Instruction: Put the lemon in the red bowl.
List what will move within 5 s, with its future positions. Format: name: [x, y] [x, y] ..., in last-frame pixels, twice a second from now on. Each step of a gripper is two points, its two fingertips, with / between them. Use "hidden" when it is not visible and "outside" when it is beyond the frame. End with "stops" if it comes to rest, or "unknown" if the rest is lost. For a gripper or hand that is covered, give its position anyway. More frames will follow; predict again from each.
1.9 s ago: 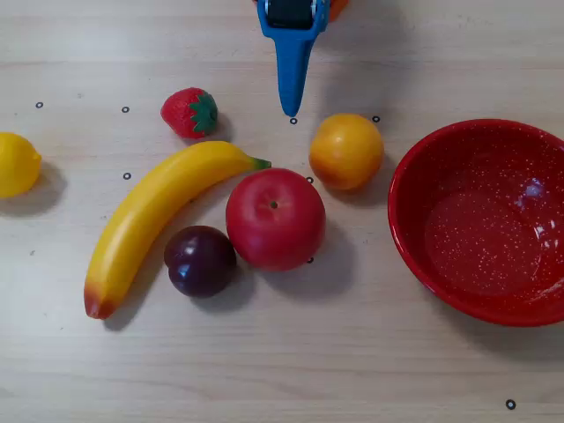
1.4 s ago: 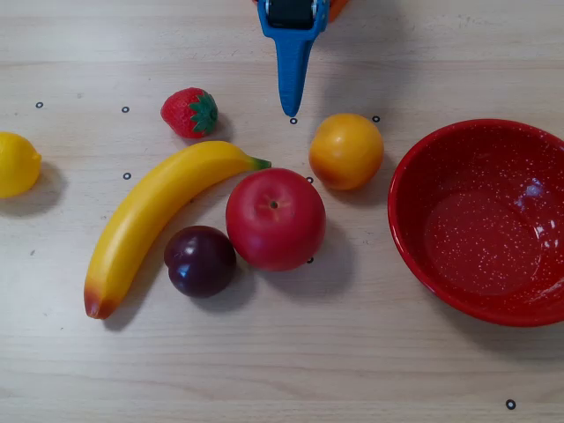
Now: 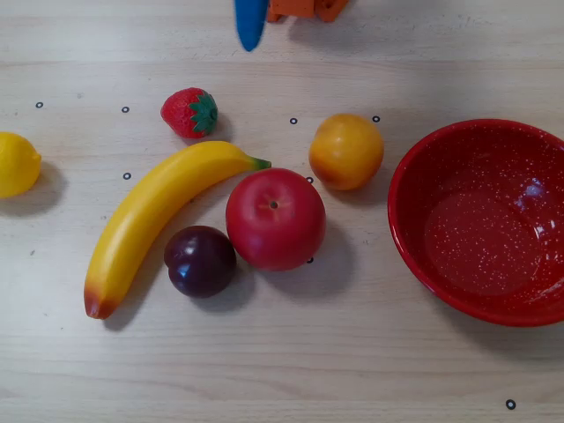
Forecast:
blue robot gripper: [250, 48]/[249, 49] [152, 62]/[159, 57] [66, 82]/[75, 72] [27, 74]/[26, 67] [14, 72]/[0, 80] [22, 88]/[0, 118] [23, 116]/[0, 160] [23, 131]/[0, 181] [21, 137]/[0, 189] [19, 143]/[0, 196] [19, 143]/[0, 196]

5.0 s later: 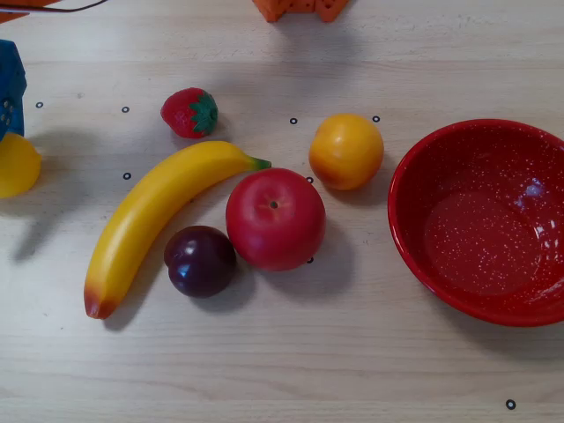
yellow lemon: [5, 164] [5, 164] [6, 162] [8, 152] [0, 155] [2, 154] [31, 131] [59, 107] [211, 102] [394, 101] [501, 127]
blue robot gripper: [19, 143]/[0, 196] [19, 143]/[0, 195] [20, 143]/[0, 190] [20, 141]/[0, 182] [14, 141]/[0, 183] [16, 140]/[0, 182] [45, 124]/[22, 170] [75, 107]/[44, 158] [211, 101]/[216, 151] [373, 97]/[426, 146] [469, 120]/[550, 166]

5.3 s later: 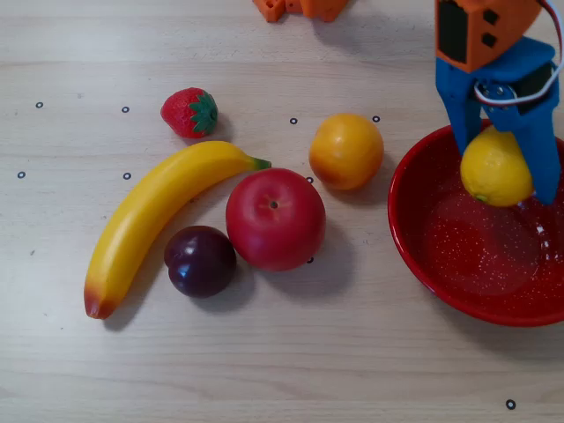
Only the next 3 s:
yellow lemon: [499, 166] [516, 208] [497, 197] [477, 190] [476, 189] [478, 189] [482, 194]
blue robot gripper: [469, 158]/[546, 202] [465, 177]/[551, 219] [462, 141]/[470, 145] [346, 78]/[347, 81] [285, 90]/[284, 93] [279, 115]/[278, 117] [282, 112]/[281, 115]

